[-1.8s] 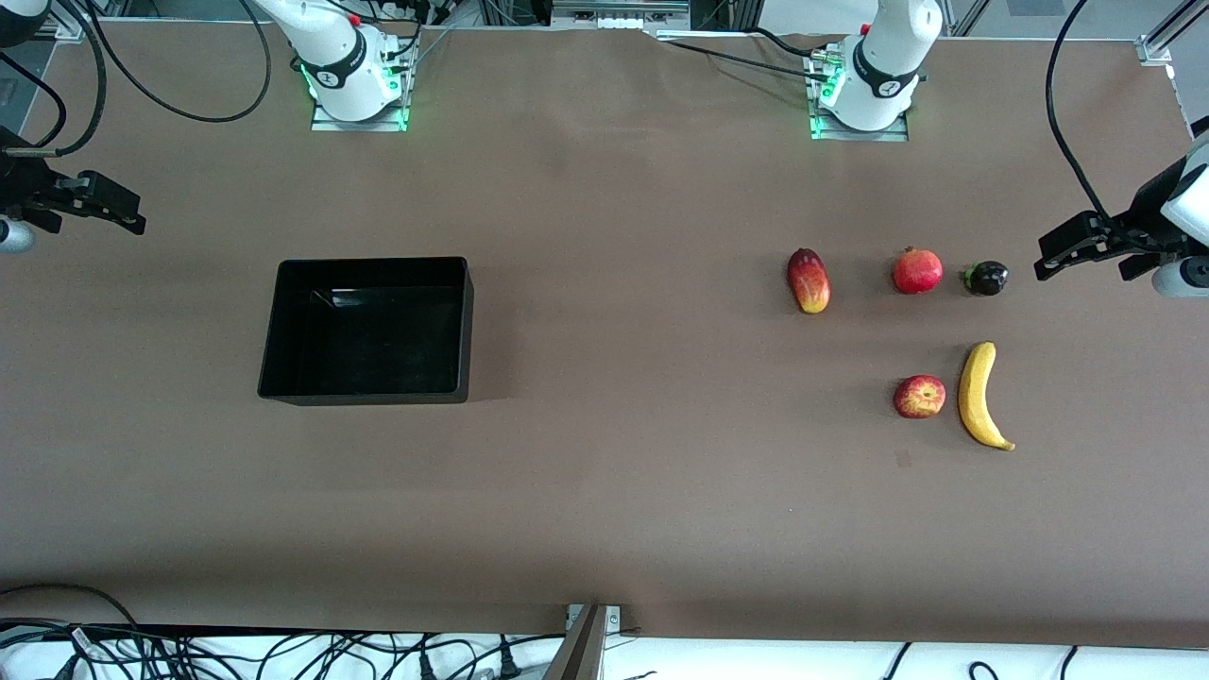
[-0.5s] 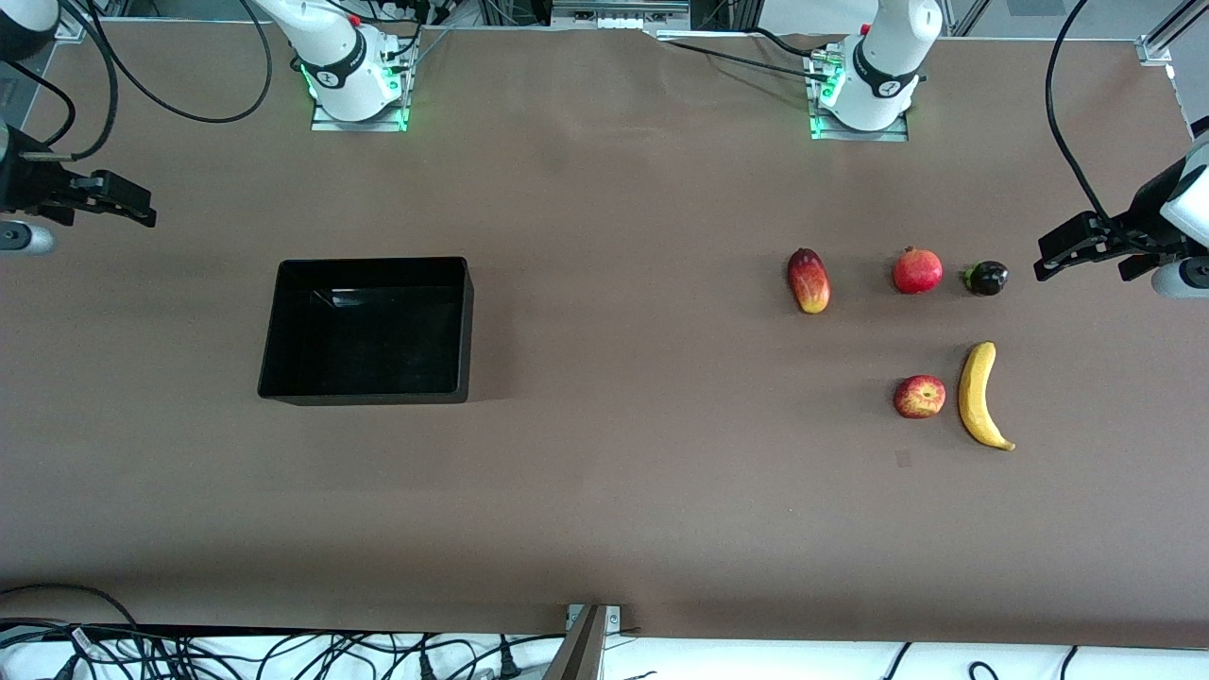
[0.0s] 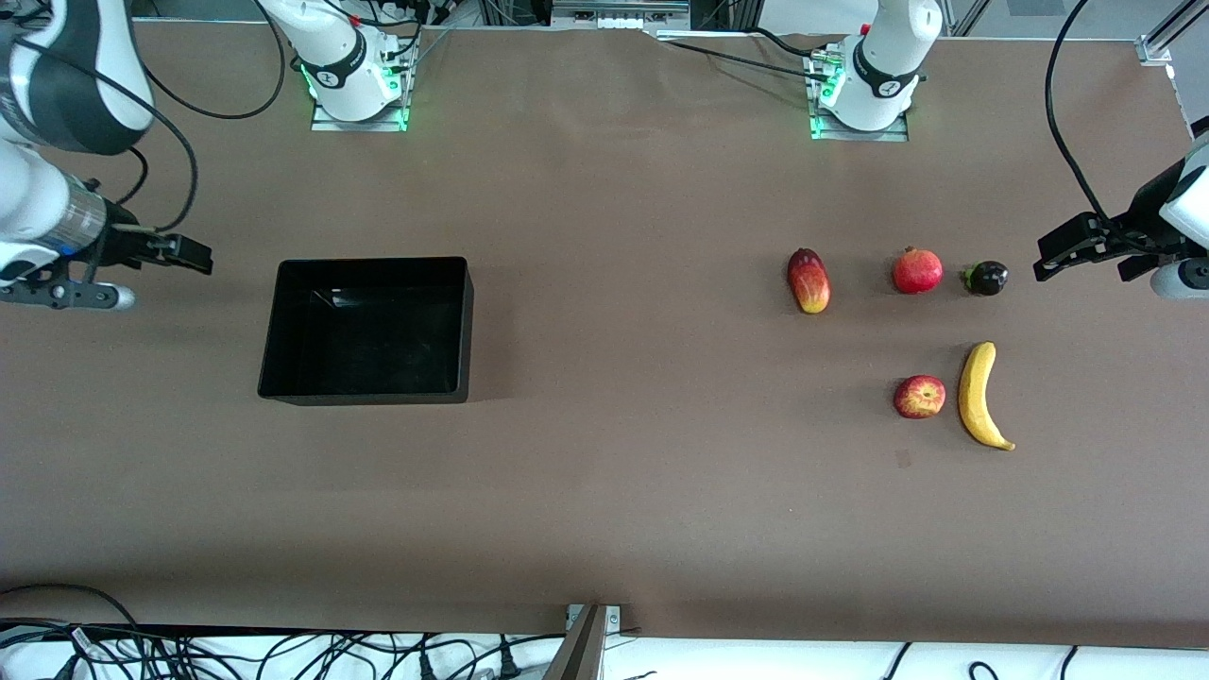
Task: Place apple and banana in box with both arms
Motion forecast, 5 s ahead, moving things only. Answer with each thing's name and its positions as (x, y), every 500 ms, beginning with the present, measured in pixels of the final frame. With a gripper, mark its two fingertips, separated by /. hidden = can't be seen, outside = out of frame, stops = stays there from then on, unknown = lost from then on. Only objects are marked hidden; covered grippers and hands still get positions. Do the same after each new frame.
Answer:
black box: (366, 331) (366, 331) (366, 331) (363, 333) (380, 342) (435, 358) (594, 352) (697, 356) (725, 363) stops
robot's left gripper: (1039, 274)/(1117, 275) (1037, 276)/(1114, 276) (1036, 276)/(1114, 277) (1036, 276)/(1114, 277) (1036, 276)/(1114, 277) (1036, 276)/(1113, 277) (1036, 276)/(1113, 277) (1036, 276)/(1113, 277) (1034, 280)/(1111, 280) (1033, 280)/(1110, 280) (1015, 322)/(1083, 319)
robot's right gripper: (141, 262)/(205, 267) (208, 298)/(263, 301) (239, 316)/(290, 318) (274, 318)/(293, 319) (287, 324)/(289, 325) (335, 340)/(337, 340) (491, 339)/(493, 339) (599, 356)/(601, 356) (625, 346)/(627, 346) (614, 350)/(638, 349) (543, 348)/(602, 348)

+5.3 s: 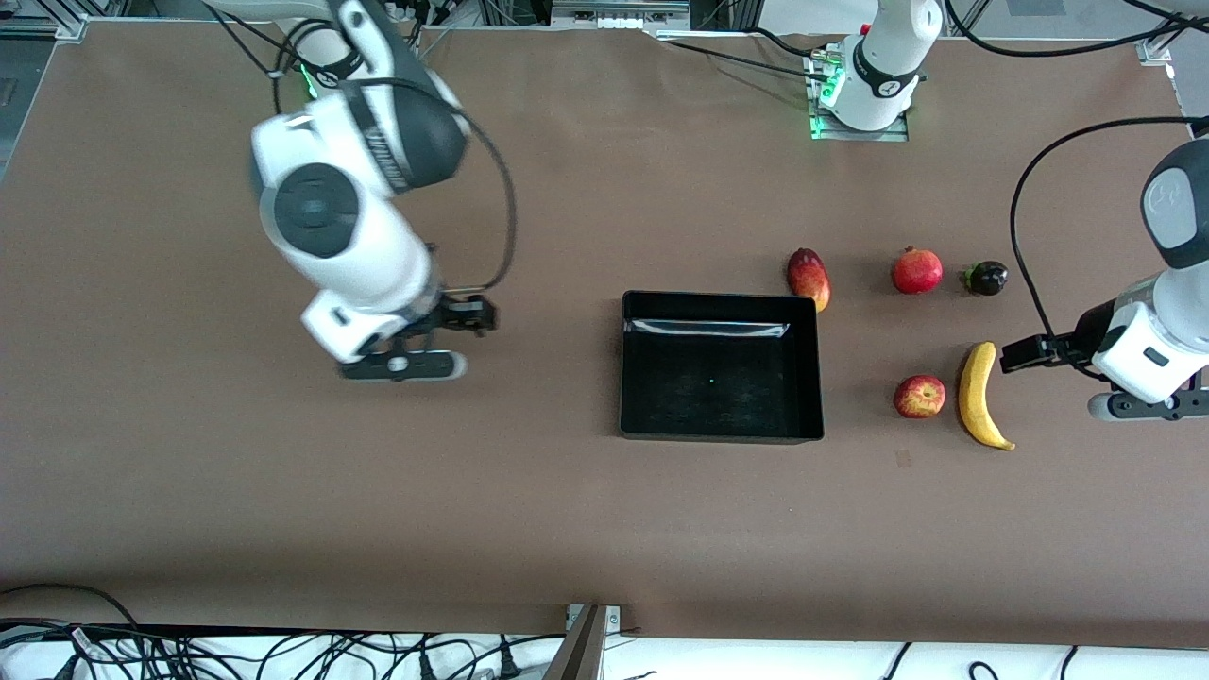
robot's left gripper: (1005, 366)/(1070, 362) (979, 422)/(1038, 419) (952, 439)/(1006, 436) (903, 420)/(954, 417) (889, 398)/(938, 395) (889, 399)/(931, 396) (892, 403)/(925, 400) (870, 397)/(906, 392) (762, 357)/(799, 345) (701, 366)/(735, 352) (675, 357)/(708, 346)
robot's right gripper: (410, 332)/(476, 331) (224, 289)/(299, 287) (147, 251)/(227, 252) (133, 253)/(212, 249) (95, 220)/(170, 217) (87, 217)/(163, 215) (80, 228)/(153, 227) (69, 226)/(143, 226) (79, 225)/(152, 224) stops

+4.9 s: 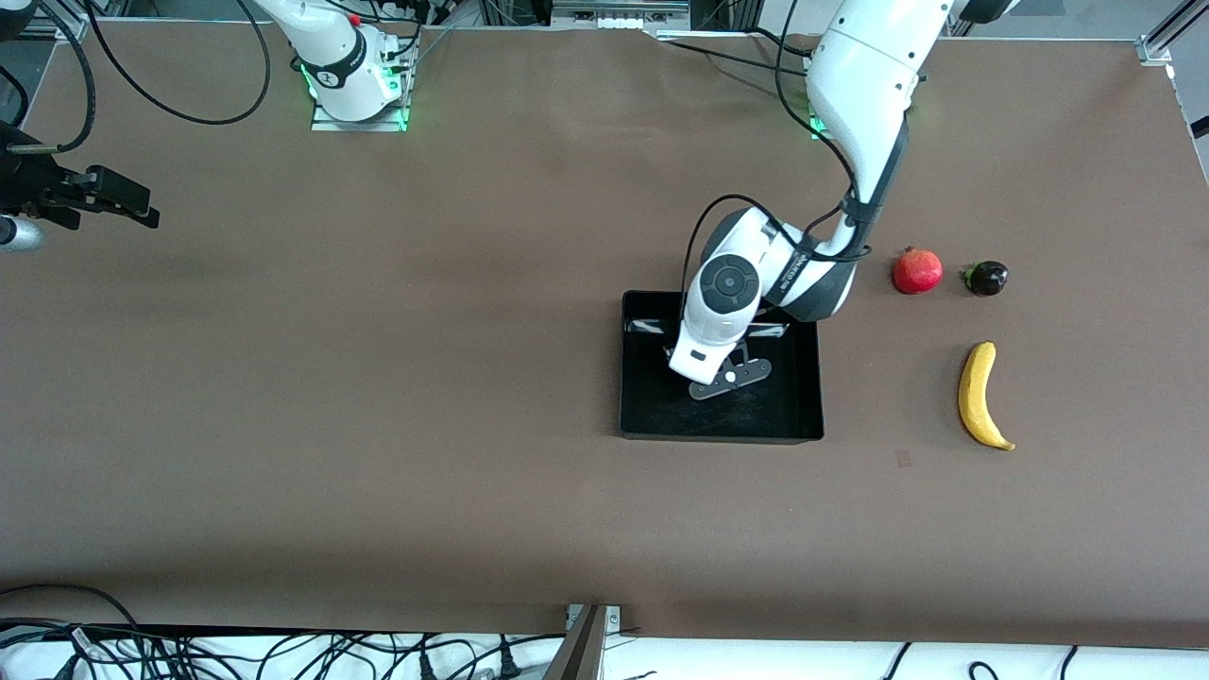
robot's left gripper: (682, 361)/(714, 349) (657, 343)/(690, 335) (652, 342)/(698, 333) (680, 337)/(730, 324) (826, 351)/(883, 342) (921, 360)/(978, 360) (980, 401)/(1038, 402) (988, 414)/(1044, 417) (961, 419)/(1014, 423) (960, 418)/(994, 420) (968, 398)/(989, 399)

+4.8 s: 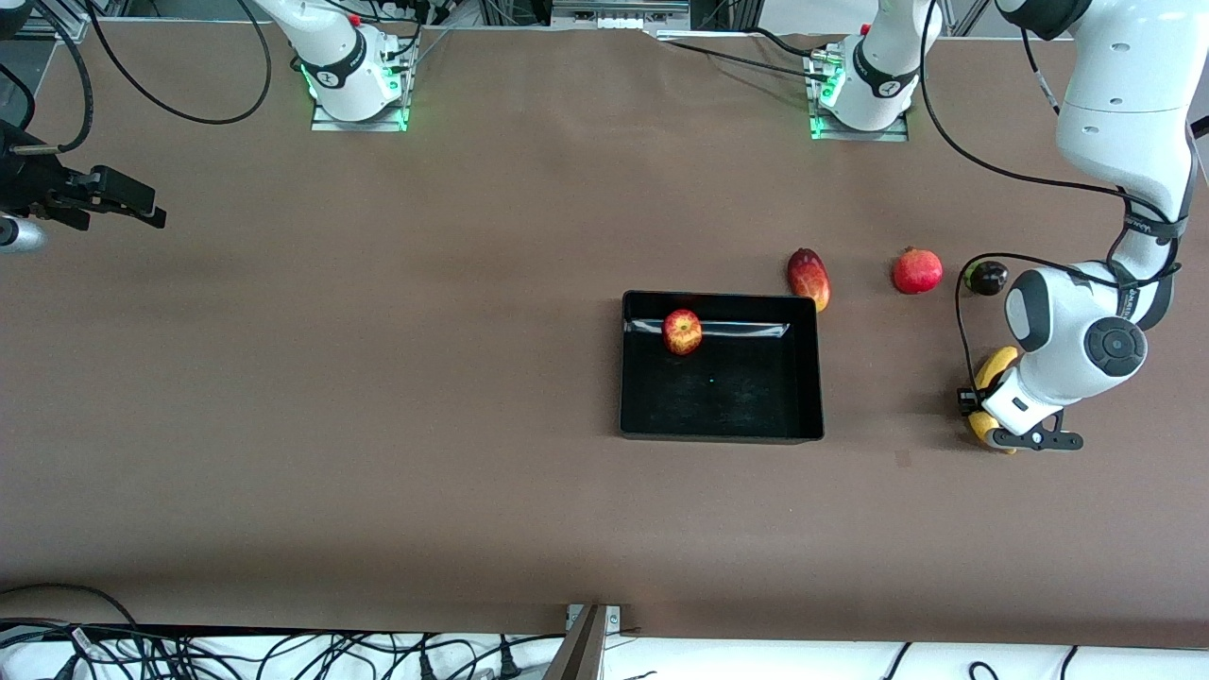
yellow banana: (990, 399) (980, 367) (877, 346) (800, 349) (772, 358) (757, 367) (754, 376) stops
robot's left gripper: (965, 412)/(986, 413) (954, 384)/(977, 385) (850, 372)/(873, 368) (780, 378)/(801, 372) (744, 385)/(765, 378) (735, 393)/(755, 386) (732, 398)/(751, 391) (729, 402)/(748, 395) (723, 406)/(753, 396) (721, 396)/(769, 380) (749, 358)/(804, 339)

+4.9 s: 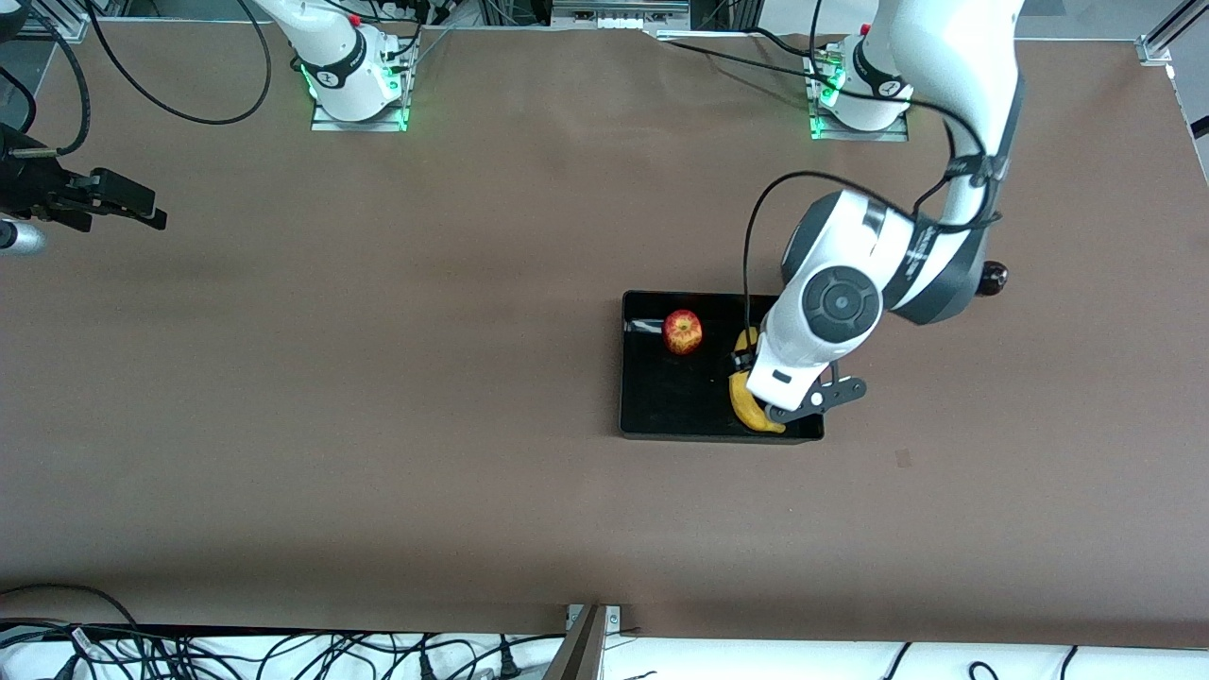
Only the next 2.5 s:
robot's left gripper: (741, 364)/(796, 346) (802, 315)/(866, 299) (895, 250)/(967, 243) (1021, 209)/(1098, 205) (1055, 205)/(1135, 199) (1053, 203)/(1134, 198)

